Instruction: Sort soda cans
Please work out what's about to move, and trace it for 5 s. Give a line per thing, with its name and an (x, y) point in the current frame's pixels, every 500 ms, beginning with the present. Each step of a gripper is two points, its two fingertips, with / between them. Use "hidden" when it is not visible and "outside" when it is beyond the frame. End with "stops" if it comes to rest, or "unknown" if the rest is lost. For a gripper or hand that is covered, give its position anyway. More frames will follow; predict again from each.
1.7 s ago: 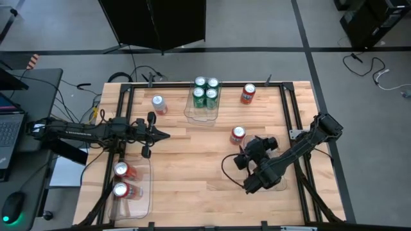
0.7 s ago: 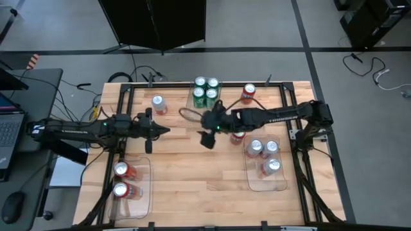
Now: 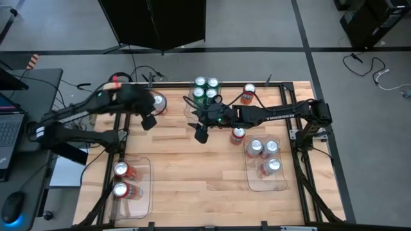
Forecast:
robot's left gripper: (155, 109)/(155, 109) (154, 99)/(154, 99) (153, 99)/(154, 101) (153, 96)/(157, 103) (152, 97)/(157, 103) (151, 90)/(151, 91) (153, 95)/(157, 99) (153, 94)/(159, 103) stops
robot's right gripper: (189, 123)/(193, 113) (190, 126)/(194, 116) (190, 126)/(194, 116) (191, 127)/(194, 117) (192, 129)/(195, 119) stops

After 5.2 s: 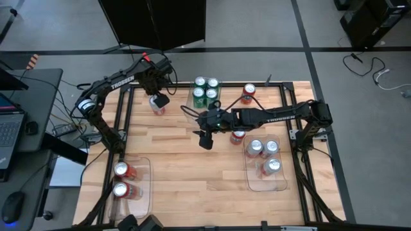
silver soda can: (157, 105) (157, 105) (157, 106) (157, 107) (160, 110) (168, 125) (178, 137) (189, 149) (200, 160) (197, 159) (195, 159)
robot's left gripper: (153, 94)/(159, 102) (153, 95)/(160, 103) (153, 96)/(159, 104) (152, 99)/(159, 107) (157, 103)/(161, 111) (164, 114)/(167, 123) (180, 132)/(179, 143) (191, 146)/(189, 157) (195, 150)/(193, 161) stops
robot's right gripper: (194, 132)/(196, 122) (194, 133)/(197, 123) (194, 133)/(197, 123) (194, 133)/(197, 123) (197, 136)/(199, 125) (210, 141)/(212, 129) (218, 168)/(218, 158) (213, 172)/(214, 163) (212, 167)/(213, 158) stops

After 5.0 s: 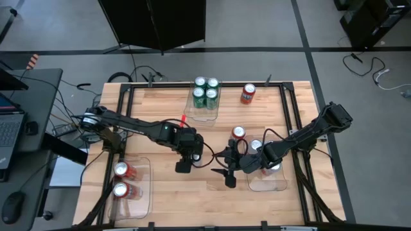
silver soda can: (195, 159) (195, 159) (195, 159) (195, 159) (195, 158) (203, 156) (230, 161) (253, 161) stops
robot's left gripper: (196, 149)/(194, 161) (193, 146)/(191, 158) (190, 147)/(187, 159) (176, 144)/(173, 157) stops
robot's right gripper: (211, 169)/(213, 157) (208, 162)/(211, 148) (204, 158)/(207, 144) (193, 163)/(195, 149) (189, 163)/(192, 149) (195, 156)/(201, 144) (225, 158)/(232, 146) (248, 165)/(252, 151) stops

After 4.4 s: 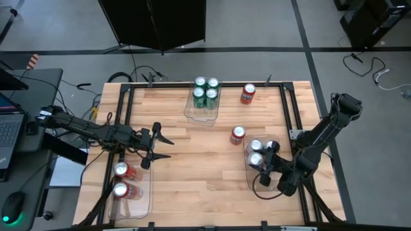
clear plastic tray: (130, 188) (130, 188) (130, 188) (130, 188) (130, 188) (139, 178) (148, 168) (159, 149) (165, 137) stops
red soda can: (126, 171) (126, 171) (126, 171) (126, 171) (126, 171) (133, 162) (140, 153) (148, 137) (154, 127) stops
red soda can: (127, 191) (127, 191) (127, 191) (127, 191) (127, 191) (136, 181) (144, 171) (154, 153) (161, 142) stops
robot's left gripper: (174, 144)/(171, 157) (174, 145)/(171, 157) (174, 145)/(171, 156) (169, 150)/(166, 157) (147, 162)/(147, 162) (150, 152)/(150, 152) (160, 139)/(160, 139) (170, 118)/(170, 118) (175, 104)/(175, 104) (177, 104)/(177, 104) (155, 126)/(155, 126)
robot's right gripper: (250, 164)/(254, 152) (248, 165)/(253, 152) (246, 166)/(252, 152) (245, 169)/(249, 155) (246, 161)/(246, 161) (244, 161)/(244, 161) (238, 157)/(238, 157) (235, 153)/(235, 153) (227, 157)/(227, 157) (223, 156)/(223, 156) (223, 156)/(223, 156)

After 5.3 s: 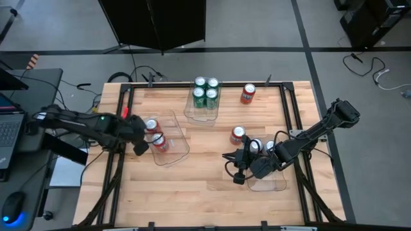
clear plastic tray: (165, 137) (169, 135) (171, 134) (172, 133) (172, 133) (170, 124) (167, 111) (167, 104) (168, 102) stops
red soda can: (154, 128) (158, 125) (162, 123) (162, 122) (162, 122) (161, 113) (161, 101) (161, 93) (162, 90) stops
red soda can: (161, 142) (163, 140) (166, 138) (166, 137) (166, 137) (165, 129) (163, 117) (162, 108) (163, 105) stops
robot's left gripper: (145, 136)/(145, 136) (144, 134)/(144, 134) (151, 118)/(151, 118) (162, 127)/(162, 127) (173, 176)/(173, 176) (170, 154)/(170, 154) (158, 133)/(158, 133) (155, 125)/(155, 125) (160, 121)/(160, 121) (163, 123)/(163, 123) (167, 127)/(167, 127)
robot's right gripper: (223, 156)/(223, 156) (223, 156)/(223, 155) (222, 155)/(222, 155) (213, 161)/(213, 160) (209, 160)/(209, 160) (210, 159)/(210, 159) (210, 159)/(210, 159) (210, 148)/(210, 147) (217, 104)/(217, 104) (223, 90)/(224, 90) (221, 94)/(222, 94)

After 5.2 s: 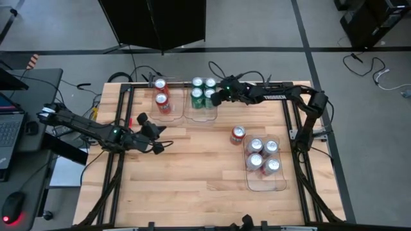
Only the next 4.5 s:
red soda can: (238, 135) (238, 135) (238, 135) (237, 134) hidden hidden hidden hidden (185, 136) (185, 136)
robot's left gripper: (166, 127)/(166, 127) (170, 134)/(170, 134) (172, 136)/(172, 136) (172, 137)/(172, 137) (171, 137)/(171, 137) (171, 138)/(171, 138) stops
robot's right gripper: (217, 94)/(218, 94) (217, 110)/(217, 109) (237, 135)/(241, 126) (235, 137)/(241, 124) (217, 139)/(221, 127) (189, 135)/(189, 123) (187, 139)/(187, 127) (183, 143)/(184, 128) (186, 135)/(186, 123) (196, 126)/(196, 126)

